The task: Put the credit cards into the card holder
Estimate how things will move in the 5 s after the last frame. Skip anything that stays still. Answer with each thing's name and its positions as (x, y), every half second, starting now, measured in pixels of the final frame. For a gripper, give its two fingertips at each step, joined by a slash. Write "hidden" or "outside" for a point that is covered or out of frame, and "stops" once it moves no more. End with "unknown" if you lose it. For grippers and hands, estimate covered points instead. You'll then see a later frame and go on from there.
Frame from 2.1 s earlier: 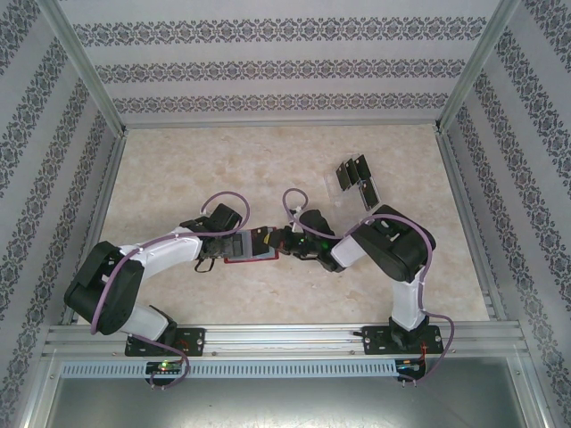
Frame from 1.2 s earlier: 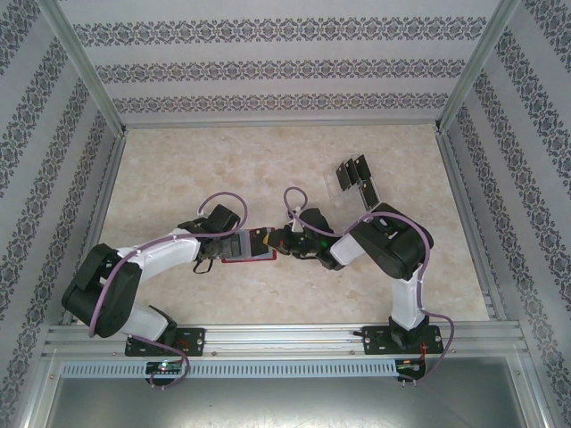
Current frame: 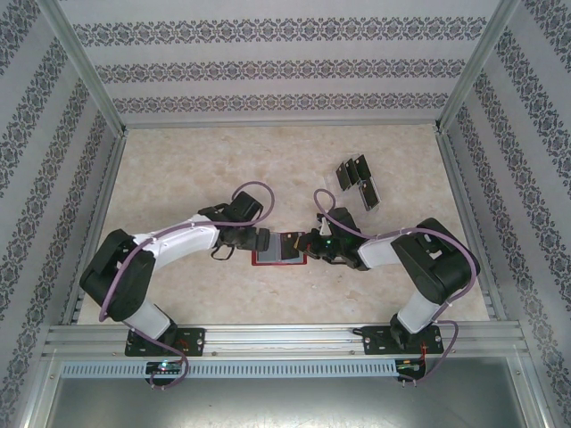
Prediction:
black credit card: (290, 245) (293, 245) (293, 243) (287, 243) (284, 243) (284, 243) (282, 243) stops
robot's left gripper: (231, 238)/(262, 242) (229, 245)/(259, 249) (229, 246)/(259, 249) (229, 246)/(259, 249) (229, 246)/(259, 249) (229, 246)/(259, 249) (228, 245)/(258, 248) (227, 244)/(257, 248) (225, 244)/(255, 247) (222, 245)/(253, 247) (219, 245)/(250, 247)
robot's right gripper: (297, 246)/(297, 246) (299, 245)/(299, 245) (299, 243)/(299, 243) (290, 239)/(290, 239) (289, 241)/(289, 242) (291, 245)/(291, 245) (290, 243)/(290, 243) (287, 242)/(287, 242) stops

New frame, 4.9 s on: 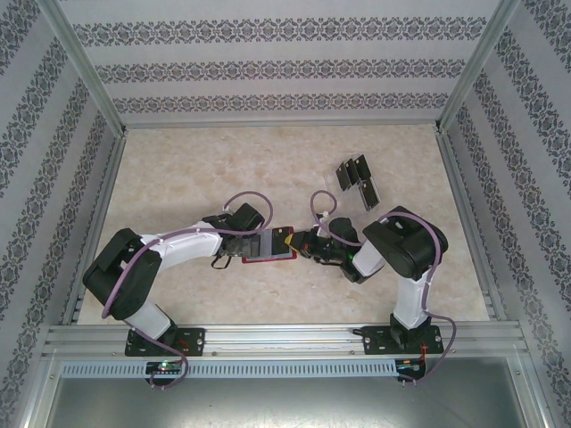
black credit card: (280, 241) (276, 238) (272, 240) (270, 240) (269, 241) (267, 241) (265, 243) (262, 245) stops
robot's right gripper: (287, 240)/(287, 240) (282, 237)/(282, 237) (277, 239)/(277, 239) (277, 240)/(278, 240) (277, 240)/(277, 240) (272, 241)/(272, 241) (270, 242)/(270, 242) (267, 245)/(267, 245) (267, 246)/(267, 246) (268, 246)/(268, 246) (263, 245)/(267, 247)

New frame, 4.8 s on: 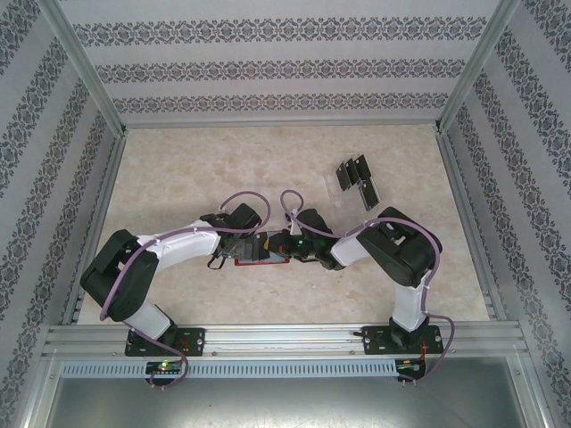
black credit card: (260, 246) (260, 247) (261, 247) (261, 247) (261, 247) (256, 247) (251, 249) stops
robot's left gripper: (211, 246)/(242, 249) (211, 246)/(242, 249) (214, 242)/(246, 246) (237, 236)/(268, 238) (240, 241)/(270, 244) (234, 241)/(264, 244) (228, 242)/(258, 245) (227, 236)/(258, 237) (225, 240)/(253, 234) (230, 239)/(256, 233) (233, 242)/(258, 236)
robot's right gripper: (266, 247)/(266, 247) (262, 244)/(271, 248) (278, 251)/(279, 251) (280, 252)/(280, 252) (280, 252)/(280, 252) (280, 252)/(280, 252) (280, 251)/(280, 251) (277, 246)/(282, 248) (291, 235)/(304, 236) (301, 243)/(302, 243) (301, 243)/(301, 243)

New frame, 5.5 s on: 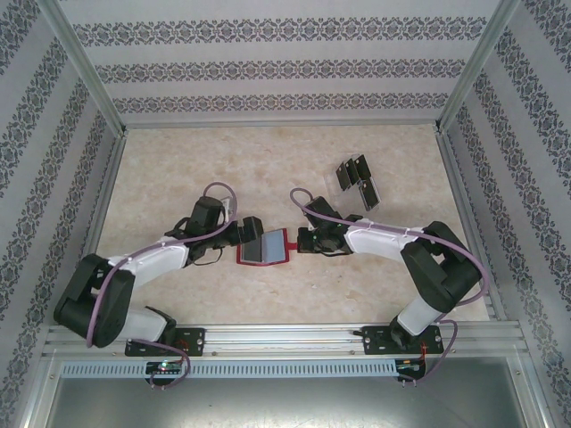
robot's left gripper: (238, 235)/(261, 228) (260, 232)/(282, 228) (270, 229)/(293, 225) (270, 228)/(293, 223) (268, 231)/(292, 225) (265, 233)/(290, 226) (257, 224)/(282, 214) (232, 229)/(260, 222) (229, 239)/(257, 236) stops
robot's right gripper: (301, 245)/(301, 245) (300, 245)/(301, 245) (297, 239)/(307, 240) (301, 238)/(312, 239) (288, 249)/(288, 249) (283, 252)/(283, 252) (281, 253)/(282, 253) stops

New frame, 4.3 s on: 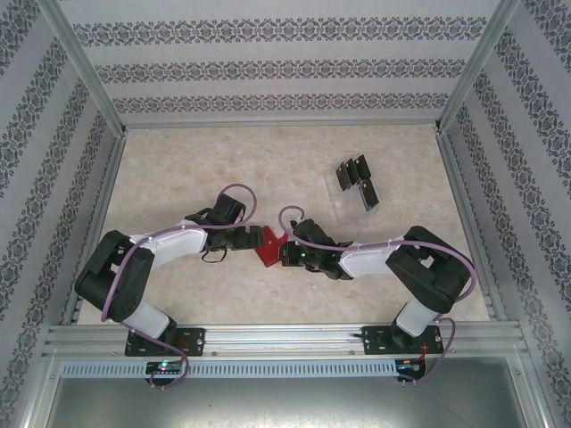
robot's right gripper: (281, 253)/(281, 253) (280, 252)/(280, 252) (280, 223)/(287, 223) (286, 232)/(295, 232) (284, 231)/(289, 230) (289, 231)/(289, 231) (285, 230)/(285, 230) (274, 238)/(274, 238) (274, 241)/(275, 241) stops

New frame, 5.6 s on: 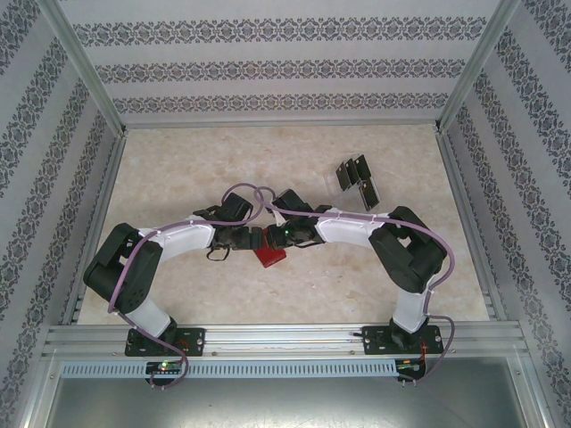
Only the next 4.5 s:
robot's left gripper: (227, 242)/(255, 241) (227, 242)/(255, 242) (227, 242)/(255, 242) (227, 242)/(255, 242) (227, 242)/(255, 242) (227, 242)/(255, 242) (227, 242)/(255, 242) (227, 239)/(256, 240) (225, 202)/(255, 204) (184, 176)/(219, 175)
robot's right gripper: (270, 242)/(270, 242) (267, 242)/(268, 241) (270, 240)/(270, 240) (270, 243)/(270, 243) (269, 244)/(269, 244) (268, 245)/(269, 245) (265, 246)/(272, 245) (268, 237)/(283, 235) (319, 207)/(344, 213) (394, 171)/(422, 189)

